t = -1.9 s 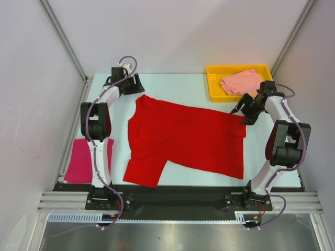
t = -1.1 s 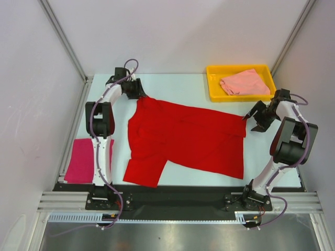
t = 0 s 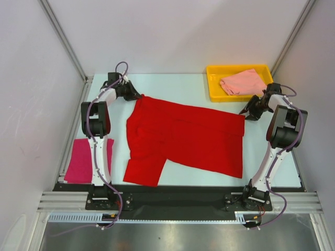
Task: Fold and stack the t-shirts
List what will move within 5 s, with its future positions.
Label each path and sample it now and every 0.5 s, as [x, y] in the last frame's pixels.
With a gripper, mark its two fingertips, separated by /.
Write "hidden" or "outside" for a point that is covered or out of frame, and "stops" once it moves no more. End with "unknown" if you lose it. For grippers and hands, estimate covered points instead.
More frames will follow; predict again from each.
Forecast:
red t-shirt: [178, 139] [179, 135] [180, 132] [181, 132] [181, 132] [181, 132] [181, 132] [181, 132] [181, 132] [181, 131] [182, 127]
robot's left gripper: [141, 97]/[141, 97] [141, 96]/[141, 96] [132, 95]/[138, 90] [128, 116]/[136, 113] [130, 147]/[136, 144] [132, 154]/[138, 151] [134, 156]/[138, 154] [138, 155]/[138, 155] [138, 153]/[138, 153] [138, 152]/[138, 152] [139, 136]/[139, 136]
robot's right gripper: [240, 114]/[245, 119] [244, 112]/[244, 112] [246, 109]/[252, 115] [235, 133]/[245, 141] [220, 142]/[231, 149] [226, 143]/[235, 151] [232, 144]/[240, 152] [241, 160]/[244, 165] [241, 164]/[244, 168] [241, 166]/[241, 166] [242, 153]/[242, 153]

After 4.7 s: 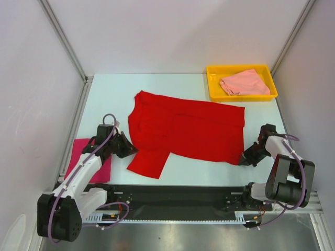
red t-shirt: [181, 131] [184, 124] [186, 118] stops
robot's left gripper: [138, 150]/[138, 150] [142, 116]/[142, 116] [148, 98]/[148, 98] [148, 94]/[148, 94] [148, 95]/[148, 95] [148, 95]/[148, 95] [147, 95]/[147, 95] [145, 96]/[148, 93] [133, 110]/[142, 105] [132, 122]/[139, 116] [131, 125]/[136, 121]
robot's right gripper: [239, 164]/[239, 164] [242, 148]/[242, 148] [241, 134]/[241, 134] [240, 131]/[240, 131] [242, 129]/[242, 129] [243, 128]/[243, 128] [243, 128]/[243, 128] [242, 124]/[245, 127] [240, 128]/[250, 136] [236, 136]/[246, 145] [240, 139]/[242, 142]

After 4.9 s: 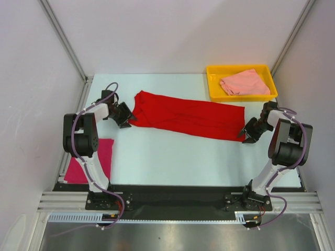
robot's left gripper: [131, 126]/[137, 120] [129, 125]/[134, 120] [140, 117]/[147, 113] [158, 109]/[166, 109] [175, 115]/[181, 119] [172, 114]/[176, 118] [175, 117]/[176, 117] [177, 114]/[177, 114] [177, 113]/[177, 113] [176, 113]/[176, 113] [174, 110]/[174, 110]
robot's right gripper: [238, 137]/[243, 142] [240, 137]/[247, 144] [202, 111]/[211, 112] [188, 114]/[197, 114] [230, 115]/[239, 121] [228, 120]/[236, 126] [238, 125]/[242, 128] [241, 124]/[246, 127] [242, 124]/[246, 127] [244, 125]/[244, 125] [246, 127]/[246, 127]

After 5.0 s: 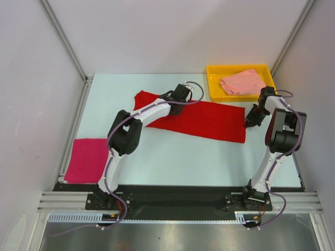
red t-shirt: [187, 117] [187, 117] [187, 117] [187, 117] [187, 117] [187, 117] [187, 116] [171, 122] [169, 131] stops
robot's left gripper: [174, 110]/[174, 110] [173, 106]/[178, 109] [133, 106]/[145, 105] [129, 123]/[137, 117] [132, 126]/[138, 119] [134, 122]/[135, 120] [133, 112]/[133, 112] [134, 92]/[134, 91] [123, 99]/[131, 92] [142, 154]/[150, 150] [153, 170]/[160, 165]
robot's right gripper: [246, 127]/[246, 127] [246, 127]/[250, 129] [239, 125]/[250, 133] [235, 137]/[244, 147] [237, 135]/[246, 146] [238, 137]/[242, 143] [230, 145]/[230, 145] [189, 170]/[189, 170] [179, 166]/[191, 168] [204, 150]/[215, 155] [208, 159]/[213, 161]

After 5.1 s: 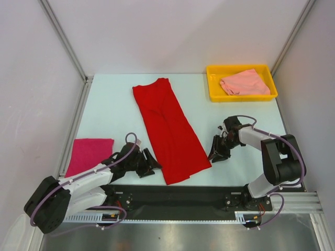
red t-shirt: [169, 131] [169, 133] [169, 133] [169, 133] [168, 132] [167, 129] [166, 124] [165, 118] stops
robot's left gripper: [154, 172]/[161, 167] [158, 175]/[166, 169] [162, 185]/[169, 179] [159, 188]/[164, 182] [162, 184]/[163, 183] [160, 181]/[160, 181] [153, 153]/[153, 153] [150, 132]/[150, 132] [149, 127]/[149, 127] [148, 126]/[148, 126] [147, 122]/[147, 122]
robot's right gripper: [208, 160]/[212, 161] [204, 166]/[205, 167] [204, 166]/[209, 168] [202, 166]/[208, 169] [203, 167]/[207, 169] [203, 173]/[203, 173] [193, 141]/[193, 141] [186, 120]/[186, 120] [186, 117]/[186, 117] [185, 117]/[185, 117] [184, 114]/[184, 114]

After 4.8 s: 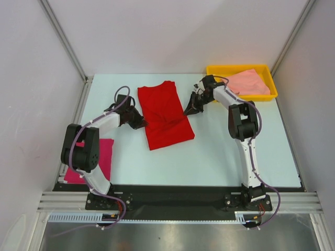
robot's left gripper: [147, 124]/[147, 124] [137, 122]/[143, 115] [159, 117]/[161, 116] [165, 121]/[166, 120] [162, 113]/[162, 112] [155, 105]/[158, 104] [156, 124]/[157, 123] [155, 123]/[158, 122] [160, 144]/[162, 143] [147, 155]/[154, 150] [146, 155]/[151, 148]
robot's right gripper: [184, 115]/[184, 115] [185, 100]/[189, 104] [180, 114]/[183, 116] [173, 118]/[173, 118] [176, 109]/[176, 109] [180, 106]/[180, 106] [175, 126]/[176, 127] [185, 121]/[186, 122] [182, 140]/[183, 141] [197, 138]/[203, 143] [191, 138]/[196, 144]

